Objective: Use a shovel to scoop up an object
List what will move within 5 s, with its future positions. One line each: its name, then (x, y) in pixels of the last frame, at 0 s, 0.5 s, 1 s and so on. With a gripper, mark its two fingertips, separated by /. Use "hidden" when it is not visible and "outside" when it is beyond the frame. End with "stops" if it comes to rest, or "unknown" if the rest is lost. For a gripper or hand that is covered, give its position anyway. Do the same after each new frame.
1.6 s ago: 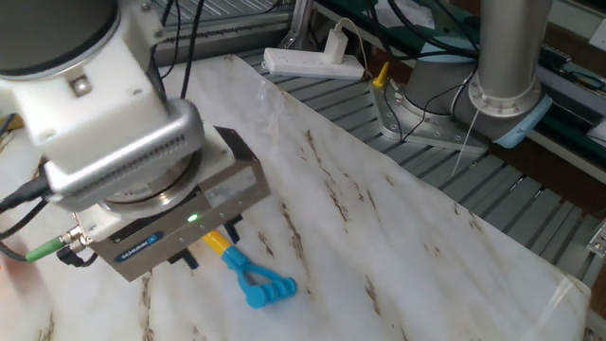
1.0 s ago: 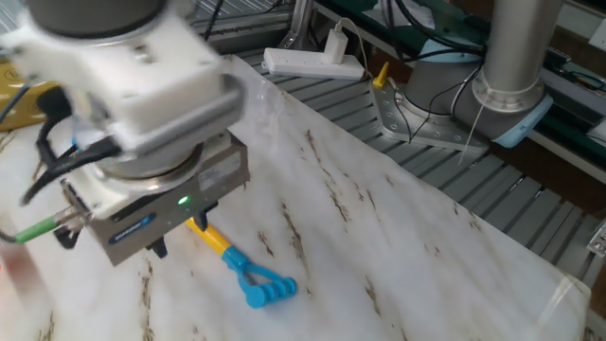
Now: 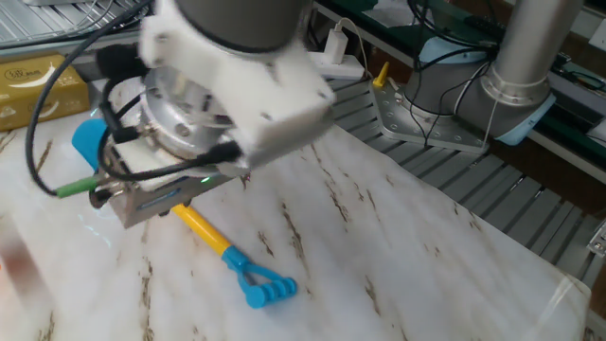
parallel gripper: (161, 216)/(187, 206) (163, 218)/(193, 200) (164, 218)/(196, 195) (158, 213)/(189, 190) (153, 208)/(183, 184) (149, 207)/(179, 182) (148, 207)/(177, 182) (149, 209)/(179, 184) (147, 210)/(181, 186) stops

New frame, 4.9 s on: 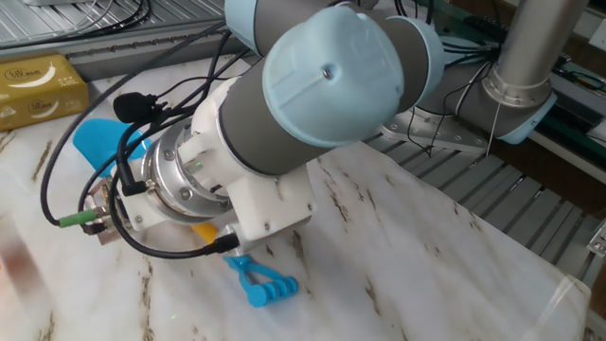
parallel gripper: (149, 213)/(185, 189) (150, 206)/(186, 182) (151, 198)/(187, 175) (154, 189)/(190, 166) (158, 181)/(190, 157) (169, 180)/(200, 156) (176, 181)/(207, 157) (175, 183)/(207, 159) (172, 189)/(204, 165) stops

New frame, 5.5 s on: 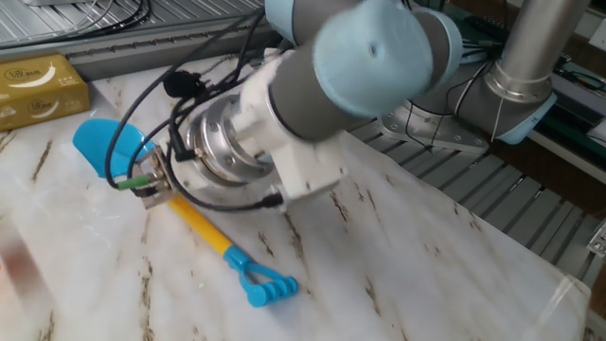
blue and yellow toy shovel: (181, 207) (181, 207) (181, 207) (181, 207) (181, 207) (185, 206) (183, 206) (183, 206) (183, 205) (185, 203) (191, 197)
parallel gripper: (168, 192)/(200, 170) (162, 199)/(196, 181) (157, 207)/(193, 192) (149, 209)/(198, 190) (156, 214)/(201, 193) (166, 209)/(197, 193) (161, 208)/(192, 192) (154, 214)/(200, 192) (160, 211)/(198, 193) (165, 207)/(194, 193) (172, 201)/(191, 189)

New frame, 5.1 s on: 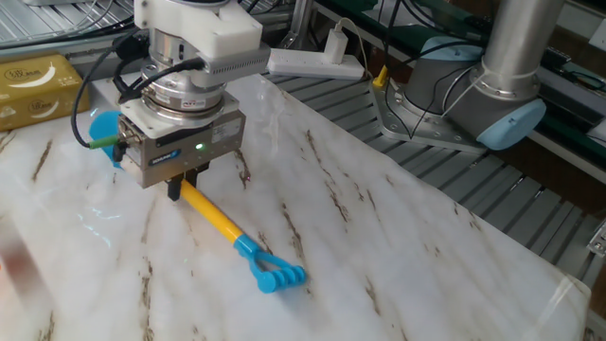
blue and yellow toy shovel: (192, 196) (192, 193) (199, 198) (210, 206) (222, 215) (234, 224) (245, 230) (240, 228) (231, 224) (223, 221) (222, 216)
parallel gripper: (173, 200)/(190, 189) (171, 196)/(188, 184) (176, 199)/(194, 187) (185, 205)/(205, 192) (196, 211)/(216, 199) (205, 217)/(227, 206) (212, 224)/(235, 210) (204, 226)/(226, 210) (194, 224)/(216, 208) (187, 223)/(209, 205) (188, 220)/(209, 202)

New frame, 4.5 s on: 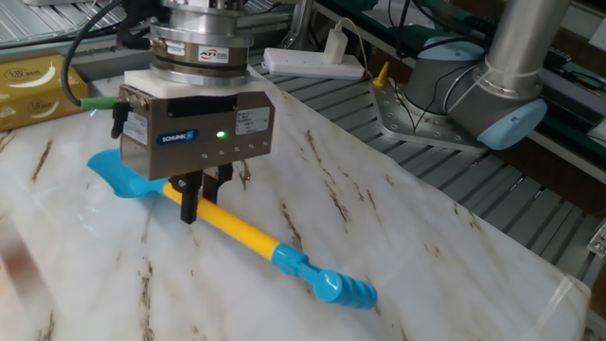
blue and yellow toy shovel: (223, 221) (222, 216) (217, 211) (198, 199) (182, 188) (176, 185) (177, 186) (178, 188) (180, 189) (180, 189) (174, 182)
parallel gripper: (187, 223)/(209, 205) (188, 220)/(209, 202) (185, 216)/(205, 198) (170, 205)/(189, 188) (156, 193)/(174, 177) (151, 189)/(168, 175) (150, 190)/(168, 175) (151, 192)/(169, 177) (152, 194)/(170, 178) (152, 195)/(170, 179) (148, 188)/(165, 172)

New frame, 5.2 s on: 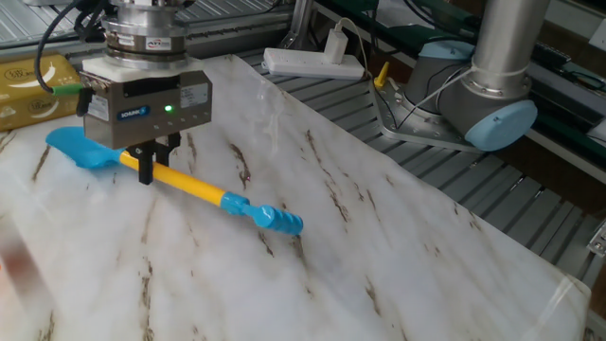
blue and yellow toy shovel: (170, 177) (166, 171) (157, 169) (156, 167) (159, 164) (146, 159) (136, 155) (127, 155) (124, 153) (125, 148) (128, 144)
yellow tissue pack: (40, 91) (40, 91) (39, 91) (39, 91) (39, 90) (32, 88) (26, 86) (18, 86) (17, 88) (21, 90) (24, 90)
parallel gripper: (146, 184)/(162, 169) (141, 179)/(157, 164) (135, 177)/(150, 162) (135, 174)/(149, 159) (138, 171)/(152, 157) (127, 167)/(142, 153) (118, 163)/(134, 150) (108, 162)/(123, 149) (104, 161)/(119, 147) (103, 154)/(121, 141) (105, 150)/(123, 138)

